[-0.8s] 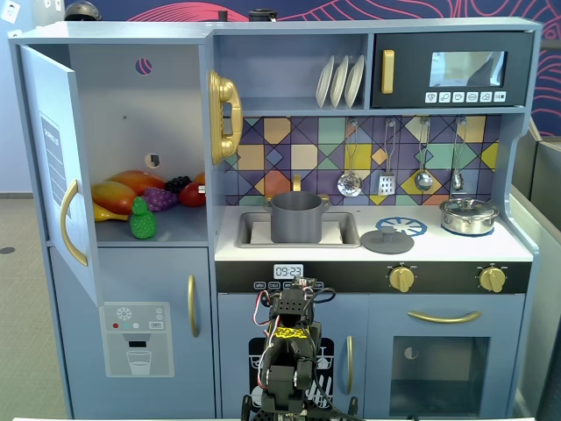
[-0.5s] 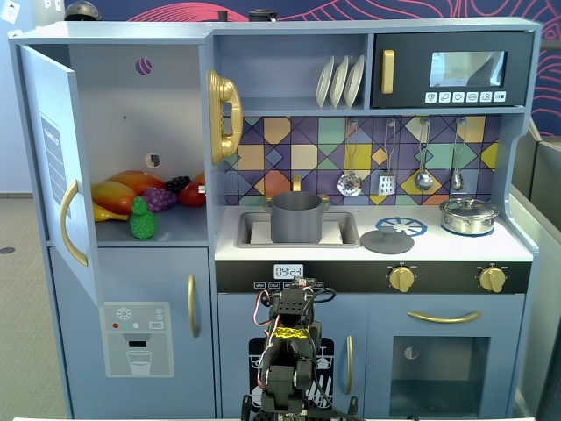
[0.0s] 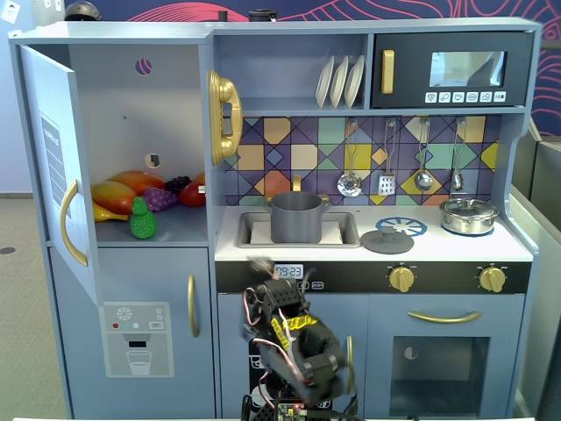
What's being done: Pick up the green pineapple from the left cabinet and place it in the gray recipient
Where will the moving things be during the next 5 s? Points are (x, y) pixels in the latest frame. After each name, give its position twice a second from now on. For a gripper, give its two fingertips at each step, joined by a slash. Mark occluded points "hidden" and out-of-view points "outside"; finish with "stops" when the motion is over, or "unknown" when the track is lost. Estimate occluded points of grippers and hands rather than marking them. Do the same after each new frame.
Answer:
green toy pineapple: (143, 219) (143, 219) (143, 219) (143, 219) (142, 206) (149, 185) hidden hidden hidden hidden hidden
robot gripper: (246, 296)/(255, 292) (173, 259)/(199, 249) (138, 241)/(172, 229) (127, 234)/(161, 221) (125, 217)/(156, 205) (133, 192)/(160, 185) (194, 183)/(220, 180) (259, 180)/(284, 179) (280, 192)/(306, 189) (281, 211)/(305, 205) (283, 260)/(298, 256)

